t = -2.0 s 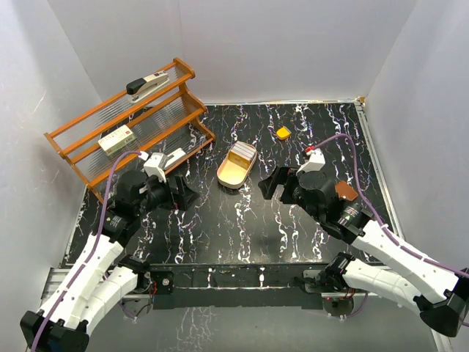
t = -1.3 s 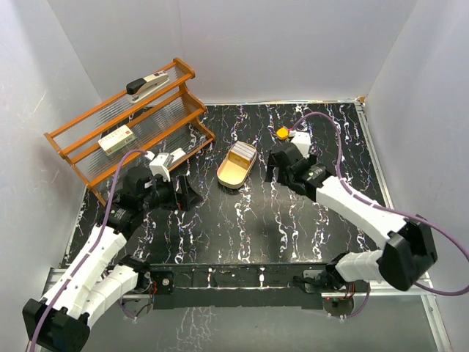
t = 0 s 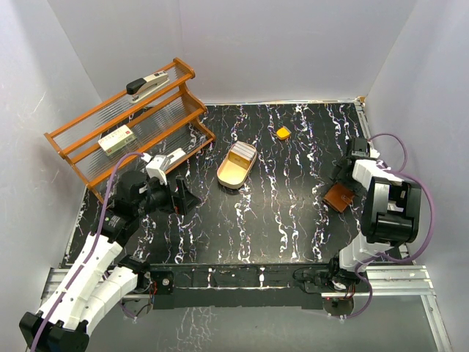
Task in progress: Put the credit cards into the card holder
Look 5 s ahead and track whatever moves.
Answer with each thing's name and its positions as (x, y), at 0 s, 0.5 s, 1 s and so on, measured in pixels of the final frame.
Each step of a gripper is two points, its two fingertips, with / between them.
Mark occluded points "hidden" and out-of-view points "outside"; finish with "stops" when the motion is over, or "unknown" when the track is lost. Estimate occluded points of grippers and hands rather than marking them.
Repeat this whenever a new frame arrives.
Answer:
brown leather card holder: (339, 197) (316, 195) (288, 206) (263, 221) (260, 227) (260, 227) (260, 227) (256, 225) (244, 227) (233, 229) (229, 230)
robot's left gripper: (179, 195)/(200, 199) (177, 195)/(199, 198) (176, 194)/(198, 198) (174, 195)/(197, 198) (174, 195)/(196, 197) (173, 195)/(196, 197) (173, 194)/(195, 197) (173, 197)/(195, 196) (190, 213)/(206, 207) (202, 224)/(215, 215) (214, 227)/(221, 221)
robot's right gripper: (335, 182)/(352, 192) (310, 180)/(326, 187) (278, 191)/(294, 195) (244, 210)/(261, 211) (258, 212)/(272, 211) (262, 221)/(271, 220) (263, 225)/(271, 224) (262, 222)/(264, 222) (248, 227)/(250, 227) (237, 227)/(239, 227) (230, 227)/(232, 227)

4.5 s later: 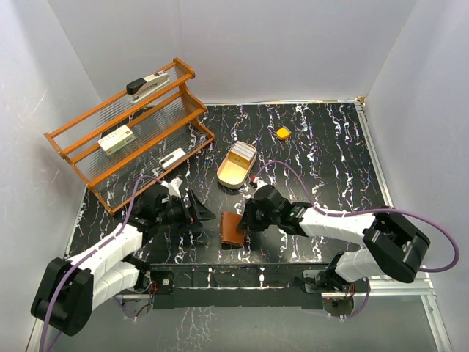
brown leather card holder: (232, 230) (229, 230) (226, 232) (224, 235) (229, 234) (228, 233) (223, 237) (225, 236) (229, 234) (235, 231) (233, 232)
robot's left gripper: (202, 224)/(215, 216) (214, 227)/(221, 221) (217, 225)/(218, 225) (214, 229)/(217, 227) (202, 217)/(218, 211) (200, 225)/(215, 219) (207, 227)/(220, 220) (208, 232)/(219, 225) (209, 233)/(220, 227) (214, 232)/(223, 227) (221, 227)/(222, 226)
robot's right gripper: (237, 227)/(239, 227) (230, 227)/(232, 227) (233, 227)/(235, 227) (243, 228)/(244, 228) (238, 223)/(239, 223) (230, 220)/(231, 220) (228, 219)/(229, 219) (244, 220)/(245, 220) (259, 223)/(261, 224) (266, 226)/(267, 227) (262, 223)/(268, 223)

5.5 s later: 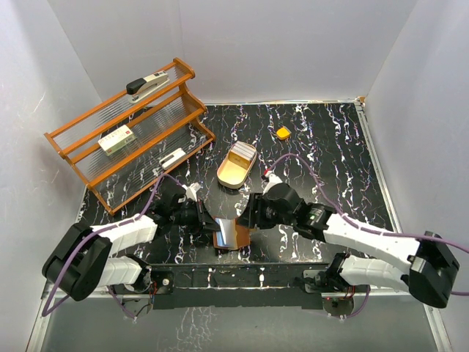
robot's right gripper: (237, 222)/(248, 221) (233, 231)/(242, 230) (240, 235)/(249, 234) (233, 233)/(246, 232) (226, 237)/(243, 235) (224, 238)/(241, 235) (226, 236)/(243, 234) (236, 232)/(254, 231) (246, 221)/(263, 219) (228, 228)/(238, 227) (232, 236)/(242, 235)

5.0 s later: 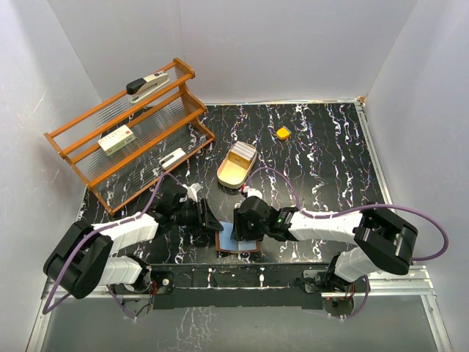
robot's right gripper: (232, 237)/(242, 235) (233, 236)/(242, 235) (226, 223)/(238, 219) (232, 180)/(247, 174) (231, 159)/(248, 149) (239, 162)/(254, 150) (243, 159)/(254, 150) (245, 157)/(253, 151) (247, 154)/(252, 150) (248, 153)/(250, 151) (247, 155)/(248, 154)

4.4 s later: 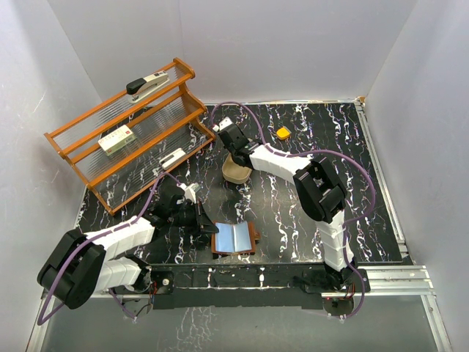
gold credit card: hidden hidden hidden (252, 184) (244, 218) (251, 226) (251, 226) (252, 225) (251, 226) (247, 229) (242, 231)
robot's right gripper: (248, 152)/(251, 150) (247, 155)/(249, 154) (254, 155)/(256, 154) (253, 194)/(255, 194) (247, 223)/(249, 223) (254, 229)/(256, 229) (254, 228)/(256, 228) (255, 228)/(256, 228) (255, 228)/(256, 228) (248, 232)/(249, 232) (244, 235)/(245, 235)

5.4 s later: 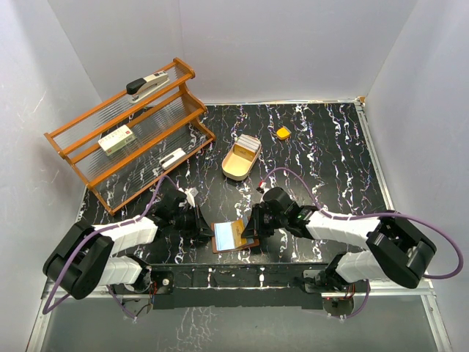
robot's right gripper: (242, 235)/(243, 235) (242, 236)/(245, 236) (245, 235)/(250, 236) (244, 234)/(252, 234) (241, 234)/(252, 234) (232, 235)/(244, 234) (230, 231)/(242, 229) (229, 230)/(244, 229) (225, 231)/(237, 229) (225, 230)/(237, 228) (230, 181)/(245, 176)

